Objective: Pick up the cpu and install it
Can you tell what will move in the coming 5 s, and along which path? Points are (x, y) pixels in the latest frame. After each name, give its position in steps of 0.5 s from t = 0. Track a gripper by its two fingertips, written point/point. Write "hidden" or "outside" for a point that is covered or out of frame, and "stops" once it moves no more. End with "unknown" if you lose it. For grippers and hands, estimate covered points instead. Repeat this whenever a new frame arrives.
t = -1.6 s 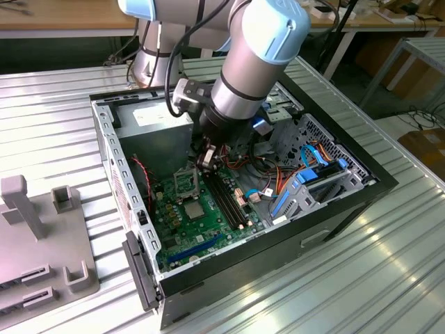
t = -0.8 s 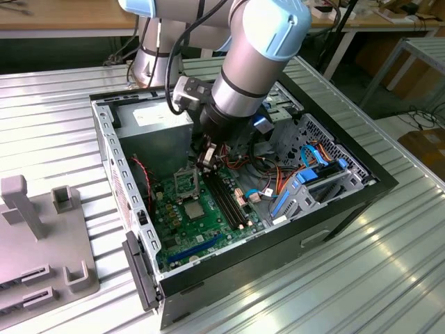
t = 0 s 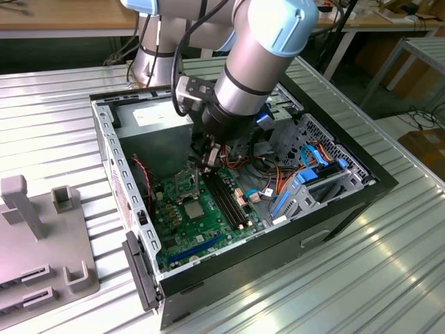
gripper: (200, 166)/(200, 167) (201, 167)/(201, 168) (201, 168)/(201, 168) (202, 169)/(202, 170) (203, 171)/(202, 171) (203, 172)/(203, 172) (204, 173)/(204, 173) (204, 174)/(204, 174) (205, 175)/(205, 176) stops

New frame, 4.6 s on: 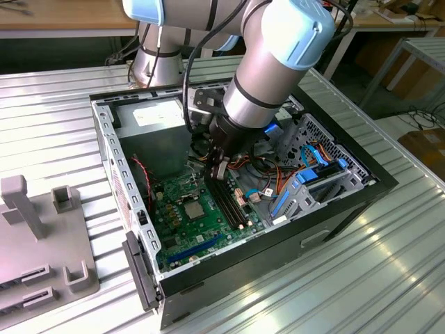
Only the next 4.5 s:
metal CPU socket load plate: (189, 191) (190, 192) (192, 200) (193, 209) stops
gripper: (206, 177)/(206, 177) (206, 178)/(206, 179) (207, 179)/(207, 179) (207, 179)/(207, 179) (207, 179)/(207, 179) (207, 179)/(207, 179) (211, 177)/(211, 177) (210, 172)/(210, 173) (209, 169)/(209, 170) (209, 167)/(209, 167)

